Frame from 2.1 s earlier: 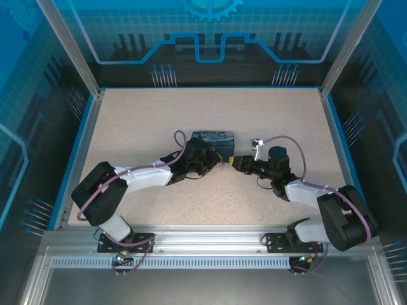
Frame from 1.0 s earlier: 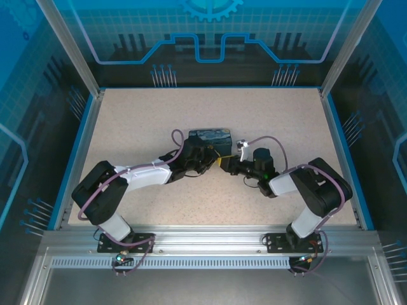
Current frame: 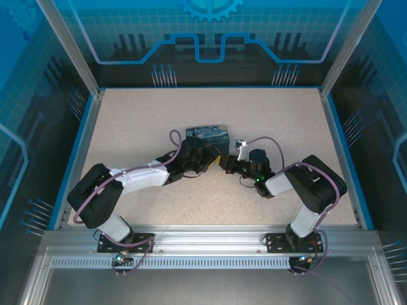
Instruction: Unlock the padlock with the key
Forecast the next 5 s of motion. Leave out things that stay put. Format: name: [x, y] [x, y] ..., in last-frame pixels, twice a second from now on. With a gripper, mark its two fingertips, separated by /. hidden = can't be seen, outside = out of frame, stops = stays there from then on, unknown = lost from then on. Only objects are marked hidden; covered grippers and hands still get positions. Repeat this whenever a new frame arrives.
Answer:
blue Starry Night tin box: [208, 141] [208, 141] [209, 141] [209, 141] [209, 141] [209, 141] [209, 141] [208, 143] [208, 146] [210, 150] [210, 151]
robot's left gripper: [213, 161]/[218, 154] [196, 151]/[201, 146] [201, 158]/[207, 152] [211, 170]/[218, 163] [214, 166]/[219, 161] [214, 162]/[218, 157] [212, 164]/[217, 158] [203, 155]/[208, 148] [195, 152]/[200, 145] [192, 151]/[197, 144] [196, 147]/[201, 140]
robot's right gripper: [217, 158]/[217, 158] [220, 158]/[220, 158] [220, 161]/[220, 161] [219, 162]/[219, 162] [219, 162]/[220, 162] [219, 162]/[220, 162] [219, 163]/[219, 163] [218, 163]/[218, 163] [219, 164]/[219, 164] [216, 171]/[216, 170] [212, 171]/[212, 171]

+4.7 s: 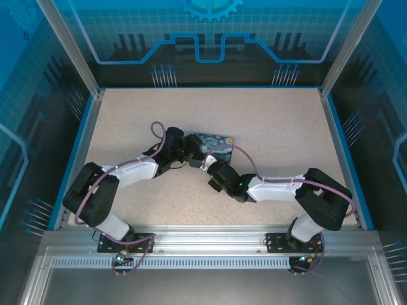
blue Starry Night tin box: [211, 151] [209, 151] [205, 151] [202, 151] [202, 151] [203, 149] [205, 146] [207, 144] stops
small blue padlock with keys: hidden hidden [198, 166] [198, 167] [199, 168] [200, 169] [205, 166] [211, 162] stops
robot's left gripper: [194, 149]/[199, 142] [196, 147]/[201, 140] [190, 144]/[196, 136] [178, 139]/[185, 130] [176, 135]/[186, 125] [181, 142]/[191, 132] [186, 149]/[196, 138] [180, 140]/[191, 130] [176, 147]/[187, 137] stops
robot's right gripper: [215, 171]/[215, 171] [209, 171]/[209, 171] [204, 175]/[205, 171] [202, 191]/[211, 172] [224, 161]/[242, 152] [215, 148]/[228, 151] [210, 126]/[223, 129] [231, 137]/[243, 140] [215, 165]/[221, 169] [213, 163]/[217, 167] [212, 161]/[214, 164]

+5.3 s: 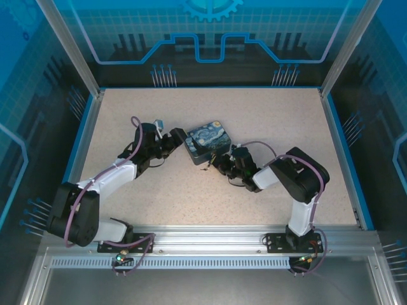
blue Starry Night tin box: [208, 143] [210, 142] [214, 140] stops
small blue padlock with keys: [211, 162] [214, 161] [219, 159] [219, 158] [220, 158] [225, 155] [230, 152] [242, 147] [237, 162] [229, 176] [231, 177]
robot's left gripper: [175, 145]/[186, 135] [175, 146]/[186, 136] [177, 146]/[187, 136] [207, 134]/[219, 127] [211, 139]/[222, 132] [211, 139]/[222, 132] [211, 139]/[222, 132] [209, 137]/[221, 130] [189, 119]/[203, 111] [184, 129]/[199, 121] [178, 128]/[193, 120]
robot's right gripper: [213, 162]/[213, 162] [217, 161]/[217, 161] [223, 157]/[223, 157] [223, 157]/[223, 157] [224, 157]/[224, 157] [227, 155]/[227, 155] [233, 153]/[233, 153] [244, 148]/[244, 148] [239, 162]/[239, 162] [231, 177]/[231, 177] [235, 174]/[239, 176]

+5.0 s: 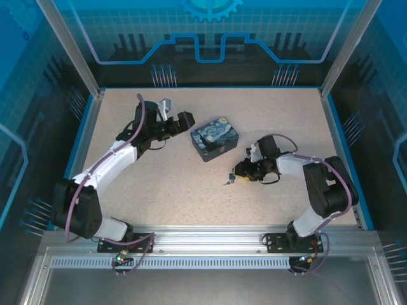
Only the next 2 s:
robot's left gripper: [179, 128]/[194, 120] [148, 125]/[166, 118] [118, 145]/[142, 142] [125, 152]/[147, 150] [132, 143]/[153, 142]
robot's right gripper: [234, 174]/[239, 176] [250, 157]/[263, 160] [282, 147]/[306, 151] [275, 147]/[297, 149] [264, 143]/[285, 141]

